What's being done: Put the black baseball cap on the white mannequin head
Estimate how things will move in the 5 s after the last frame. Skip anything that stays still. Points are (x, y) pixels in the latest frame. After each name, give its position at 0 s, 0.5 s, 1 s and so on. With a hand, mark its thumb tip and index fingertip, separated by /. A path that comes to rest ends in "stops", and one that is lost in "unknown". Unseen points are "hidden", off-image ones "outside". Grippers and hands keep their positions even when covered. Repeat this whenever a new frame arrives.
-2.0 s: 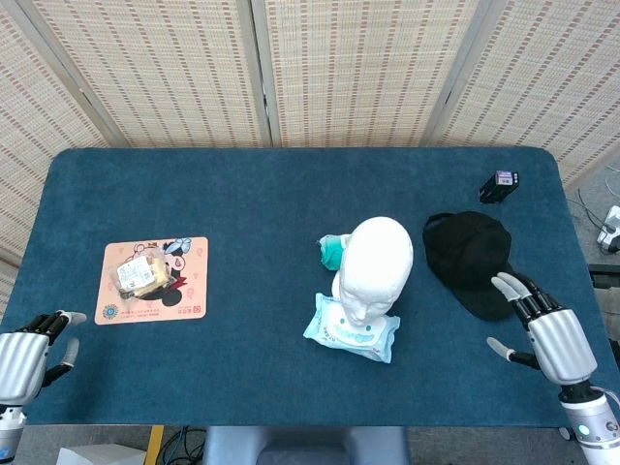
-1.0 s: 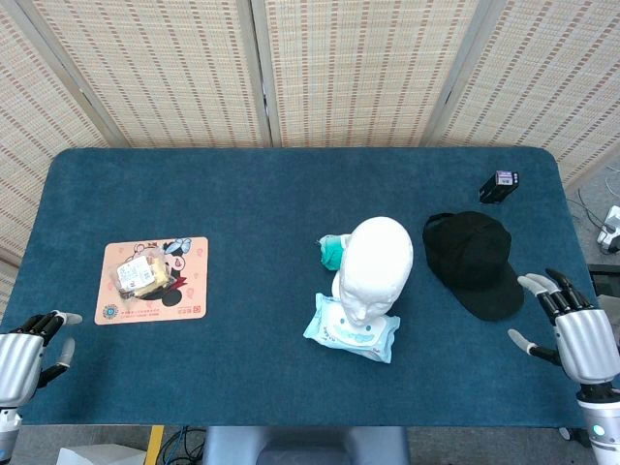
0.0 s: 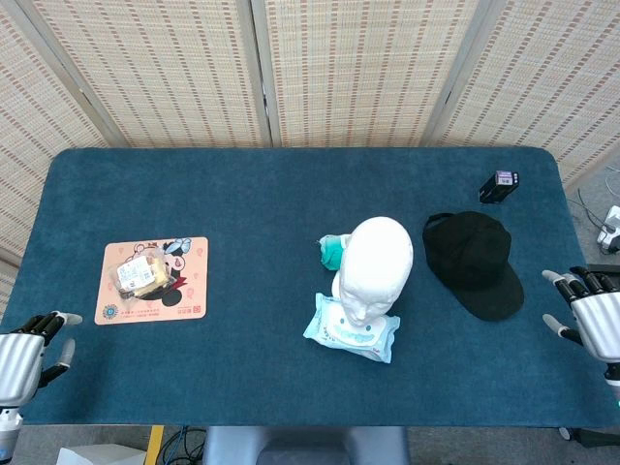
black baseball cap: (472, 263) (472, 263) (472, 263) (472, 263) (472, 263) (472, 263) (472, 263) (470, 262) (466, 254) (461, 243) (456, 230)
left robot hand: (71, 341)/(80, 319) (70, 341)/(78, 320) (69, 341)/(77, 320) (68, 341)/(77, 320) (66, 341)/(75, 320) (64, 341)/(73, 320) stops
right robot hand: (544, 317)/(543, 273) (537, 323)/(533, 281) (534, 324)/(530, 283) (529, 319)/(523, 278) (524, 316)/(518, 277) (517, 318)/(511, 279) (511, 319)/(504, 281) (506, 317)/(498, 280) (498, 310)/(492, 274) (488, 299)/(483, 264) (477, 283)/(473, 251)

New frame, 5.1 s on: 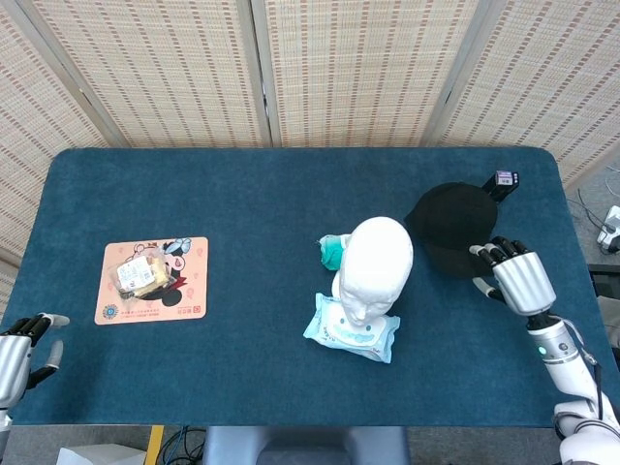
black baseball cap: (454, 227) (452, 217) (452, 215) (453, 214) (455, 210) (458, 211) (462, 211) (455, 208) (445, 186) (407, 174) (379, 193)
left robot hand: (59, 342)/(68, 321) (58, 342)/(67, 321) (57, 342)/(66, 321) (56, 342)/(65, 321) (55, 343)/(64, 321) (55, 344)/(64, 323) (55, 343)/(64, 322) (52, 343)/(61, 322) (47, 342)/(56, 321) (43, 343)/(52, 321) (40, 344)/(49, 322)
right robot hand: (475, 279)/(471, 249) (471, 264)/(471, 241) (472, 260)/(477, 244) (474, 258)/(474, 240) (480, 253)/(475, 234) (482, 251)/(480, 238) (489, 239)/(486, 228) (492, 220)/(489, 207) (480, 197)/(477, 183) (431, 187)/(427, 173) (393, 209)/(387, 198)

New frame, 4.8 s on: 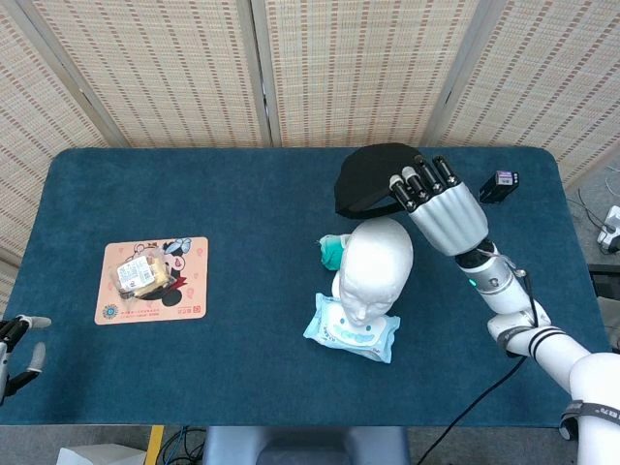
black baseball cap: (381, 181) (376, 210) (378, 231) (376, 247) (373, 256) (372, 268) (375, 274) (377, 277) (377, 280) stops
right robot hand: (397, 194)/(391, 182) (387, 232)/(382, 222) (384, 261)/(379, 249) (376, 286)/(372, 276) (370, 305)/(367, 296) (364, 326)/(362, 317) (361, 337)/(359, 329) (358, 341)/(357, 334) (356, 345)/(356, 338) (356, 348)/(349, 340) (364, 350)/(345, 338)

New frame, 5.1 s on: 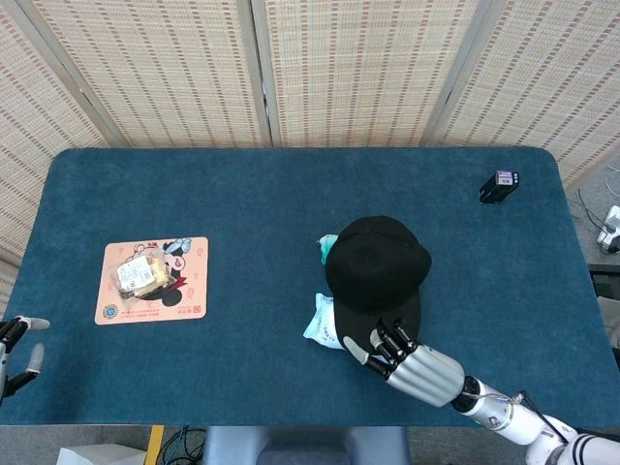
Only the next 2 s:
right robot hand: (366, 351)/(345, 338) (407, 337)/(388, 313) (459, 338)/(443, 286) (492, 331)/(492, 273) (505, 331)/(512, 270)

